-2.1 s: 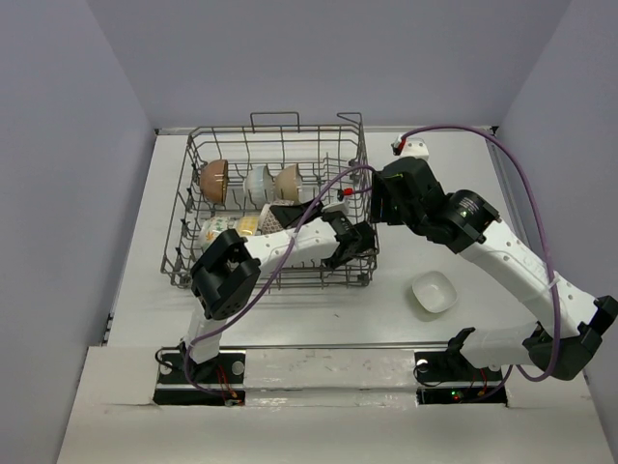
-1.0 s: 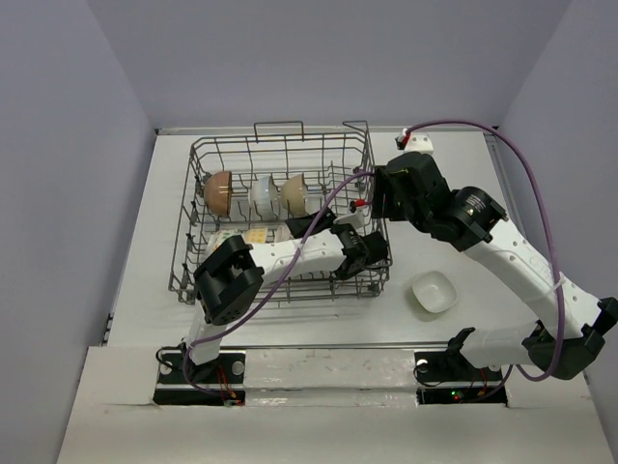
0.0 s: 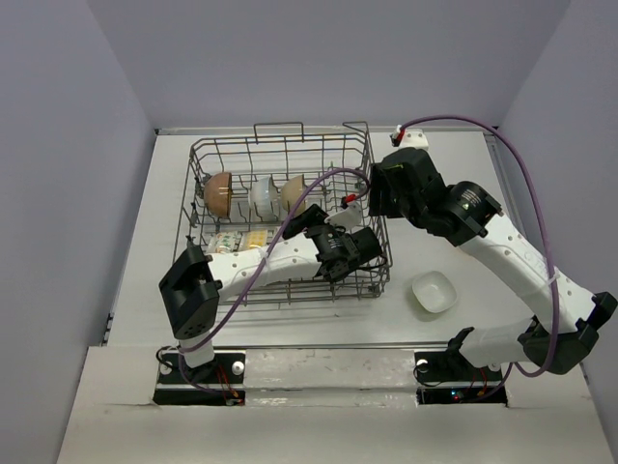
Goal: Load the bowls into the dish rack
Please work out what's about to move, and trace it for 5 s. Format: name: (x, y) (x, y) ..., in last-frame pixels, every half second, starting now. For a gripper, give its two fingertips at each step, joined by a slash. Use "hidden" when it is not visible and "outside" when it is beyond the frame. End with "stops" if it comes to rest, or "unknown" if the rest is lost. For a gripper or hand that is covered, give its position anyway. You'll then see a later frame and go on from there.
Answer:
robot's left gripper: (285, 223)/(301, 235) (289, 231)/(306, 244) (291, 240)/(310, 254) (288, 238)/(312, 254) (288, 234)/(316, 250) (286, 211)/(321, 224) (258, 189)/(297, 195) (255, 197)/(292, 203) stops
robot's right gripper: (373, 198)/(397, 196) (373, 198)/(397, 196) (372, 198)/(397, 196) (370, 198)/(395, 196) (375, 192)/(401, 190) (441, 186)/(474, 194) (447, 222)/(473, 232) (450, 200)/(469, 211) (458, 202)/(476, 215) (471, 216)/(488, 229) (481, 217)/(498, 233)

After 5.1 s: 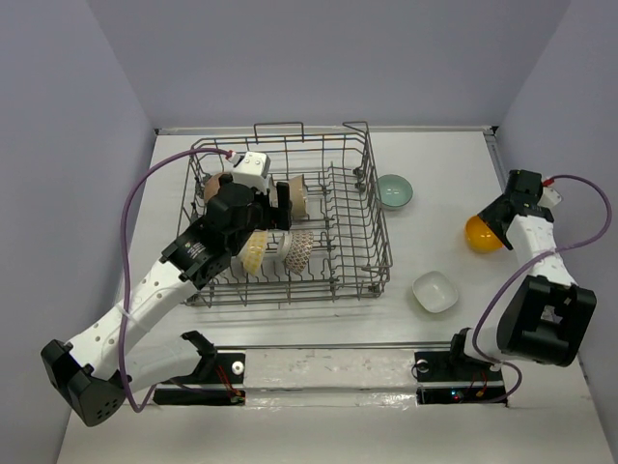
orange bowl: (484, 234) (483, 233) (483, 233) (488, 223) (461, 177) (397, 123) (331, 179) (335, 193) (335, 199) (329, 202) (325, 201)
robot's left gripper: (256, 196)/(290, 202) (260, 200)/(294, 207) (262, 201)/(295, 208) (262, 201)/(296, 208) (270, 192)/(304, 203) (281, 167)/(321, 184) (309, 193)/(343, 221) (314, 209)/(342, 241) (325, 209)/(349, 241) (330, 208)/(351, 241) (335, 215)/(345, 231)
robot's right gripper: (489, 223)/(506, 241) (497, 241)/(511, 260) (496, 246)/(504, 259) (503, 245)/(503, 245) (475, 180)/(476, 180) (409, 117)/(410, 117) (356, 177)/(357, 177) (360, 189)/(361, 188) (362, 193)/(362, 193) (352, 198)/(353, 198) (355, 198)/(356, 197)

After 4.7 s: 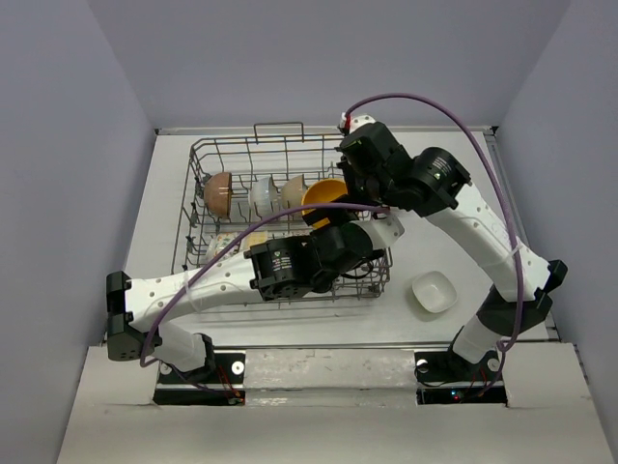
orange bowl: (326, 202) (325, 201) (323, 200) (319, 188) (327, 163) (340, 170) (344, 175) (345, 177) (346, 181) stops
robot's left gripper: (329, 209)/(349, 240) (347, 228)/(350, 232) (346, 226)/(349, 232) (338, 208)/(342, 213) (344, 169)/(349, 171) (355, 167)/(358, 167) (357, 169)/(359, 168) (358, 172)/(360, 170) (356, 174)/(359, 173) (356, 178)/(359, 176) (356, 179)/(359, 178)
robot's right gripper: (352, 195)/(353, 195) (353, 199)/(354, 198) (349, 194)/(367, 188) (390, 149)/(428, 152) (400, 174)/(435, 178) (409, 191)/(442, 196) (400, 206)/(433, 210) (397, 208)/(430, 211) (380, 213)/(414, 214) (372, 230)/(395, 230) (380, 227)/(385, 227)

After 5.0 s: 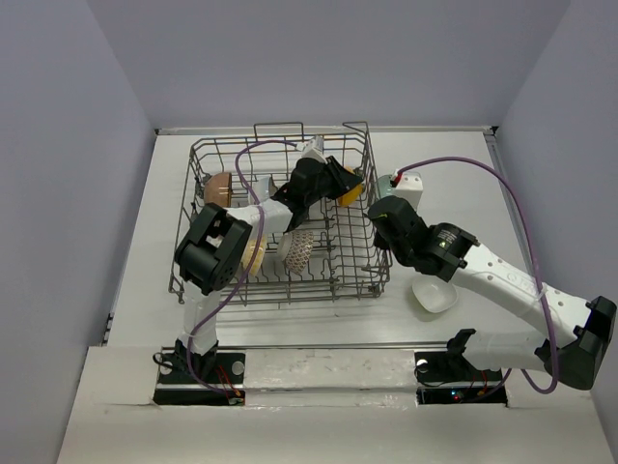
robot's left gripper: (356, 180)/(359, 178) (353, 183)/(357, 180) (336, 180)/(345, 174) (329, 182)/(344, 173) (326, 183)/(343, 173) (325, 184)/(342, 173) stops

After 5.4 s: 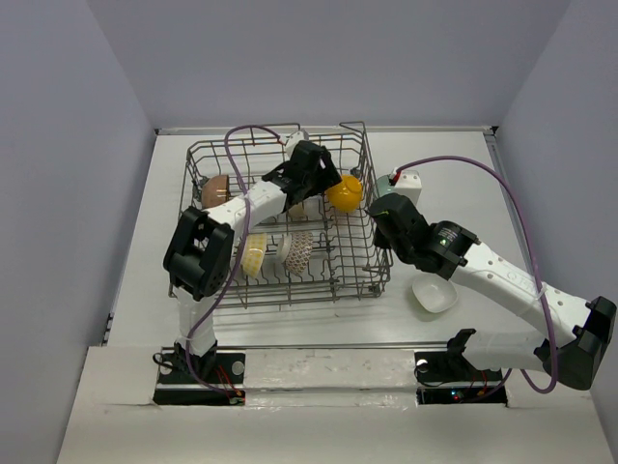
pale green bowl: (394, 191) (394, 191) (394, 191) (394, 191) (394, 191) (394, 191) (393, 191) (397, 192) (412, 181) (435, 160) (434, 170)
robot's left gripper: (316, 188)/(338, 177) (319, 191)/(341, 182) (315, 180)/(341, 173) (297, 149)/(326, 142) (273, 155)/(305, 150) (270, 158)/(302, 154) (270, 159)/(302, 155) (271, 162)/(303, 158) (320, 162)/(355, 170) (342, 161)/(379, 182) (400, 199)/(424, 232)
robot's right gripper: (380, 227)/(382, 227) (380, 226)/(382, 226) (367, 213)/(388, 214) (430, 176)/(458, 188) (420, 197)/(439, 207) (403, 184)/(419, 193) (403, 190)/(414, 195) (410, 196)/(410, 196) (430, 191)/(430, 191) (456, 163)/(456, 163) (452, 182)/(452, 182)

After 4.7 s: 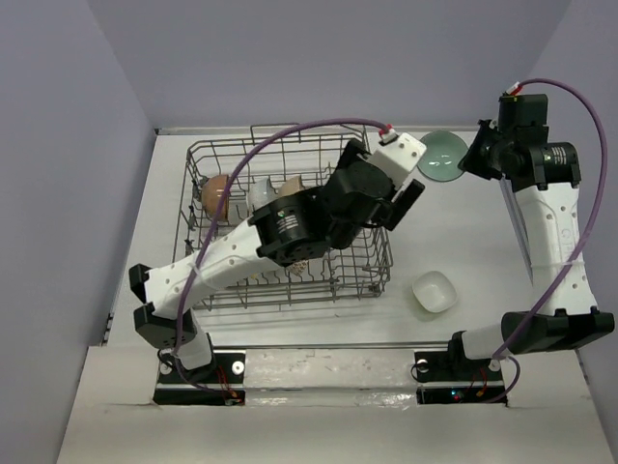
pale green bowl: (442, 156) (430, 177) (427, 181) (427, 184) (426, 186) (422, 189) (417, 193) (393, 177) (350, 160) (335, 193) (344, 198)
robot's left gripper: (364, 169)/(400, 195) (409, 203)/(430, 236) (423, 201)/(439, 235) (420, 187)/(436, 218) (427, 203)/(432, 214) (428, 206)/(431, 215) (431, 221)/(431, 221) (420, 210)/(420, 210) (358, 162)/(358, 162) (350, 195)/(350, 195) (358, 194)/(358, 194)
robot's right gripper: (460, 165)/(460, 165) (448, 184)/(448, 184) (447, 187)/(447, 187) (446, 190)/(446, 190) (445, 191)/(445, 191) (441, 189)/(443, 190) (437, 171)/(450, 175) (450, 155)/(471, 164) (427, 167)/(446, 175) (405, 191)/(421, 196) (402, 198)/(418, 202)

